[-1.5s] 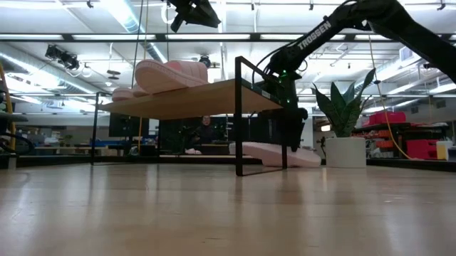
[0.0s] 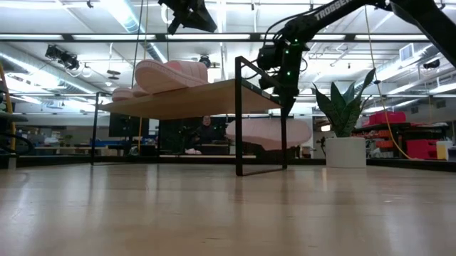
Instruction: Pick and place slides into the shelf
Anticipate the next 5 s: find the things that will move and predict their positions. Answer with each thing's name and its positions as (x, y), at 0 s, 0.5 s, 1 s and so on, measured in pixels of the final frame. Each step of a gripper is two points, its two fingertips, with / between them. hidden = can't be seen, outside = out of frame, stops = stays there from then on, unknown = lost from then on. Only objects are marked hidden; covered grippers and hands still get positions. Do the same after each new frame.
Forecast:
pink slide sandal: (269, 133) (270, 98) (271, 63) (276, 30) (314, 33) (402, 122) (385, 156) stops
robot's left gripper: (214, 30)/(216, 28) (214, 31)/(216, 28) (213, 31)/(216, 28) (209, 21)/(211, 17) outside outside outside outside outside outside outside
robot's right gripper: (282, 120)/(282, 120) (282, 101)/(282, 101) (283, 61)/(283, 61) (290, 19)/(290, 19) outside outside outside outside outside (392, 3)/(392, 3) (449, 39)/(449, 39)

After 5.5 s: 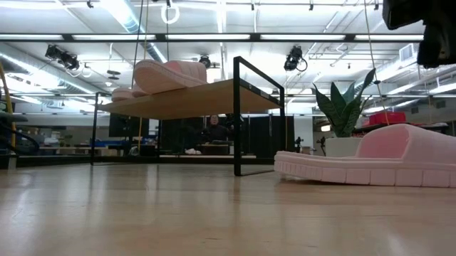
robot's right gripper: outside outside outside (455, 92)/(455, 92) (454, 91)/(454, 91) (454, 91)/(454, 91) (454, 91)/(454, 91) outside outside outside outside

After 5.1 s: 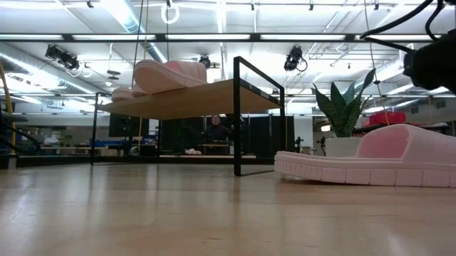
pink slide sandal: (385, 156) (385, 156) (385, 156) (374, 155) (358, 150) (369, 105) (326, 30) hidden hidden hidden hidden
robot's right gripper: outside outside outside (447, 183)/outside (427, 152)/(430, 153) outside (403, 0)/(405, 2) outside outside outside outside

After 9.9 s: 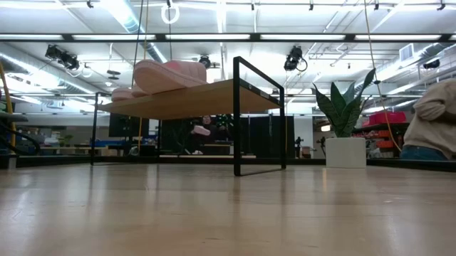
pink slide sandal: hidden hidden hidden hidden hidden hidden hidden hidden (198, 10) (208, 22) (215, 33)
robot's left gripper: outside outside outside outside outside outside outside outside outside outside (225, 16)/(222, 10)

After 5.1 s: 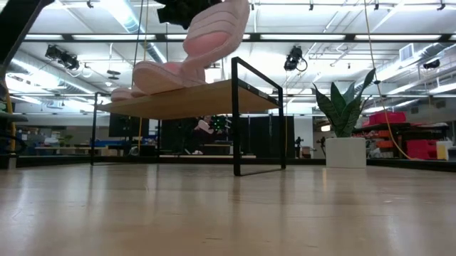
pink slide sandal: (216, 36) (217, 50) (213, 56) (209, 62) (212, 70) (213, 73) (214, 75) stops
pink slide sandal: (170, 78) (167, 78) (162, 79) stops
robot's left gripper: (226, 21)/(224, 15) (230, 41)/(228, 35) (224, 52)/(222, 47) (226, 58)/(224, 53) (236, 76)/(234, 71) (235, 86)/(234, 80) (241, 90)/(239, 83) (239, 93)/(239, 86) (252, 56)/(251, 48) outside outside
robot's right gripper: outside outside outside outside outside outside outside outside outside outside outside/(341, 7)

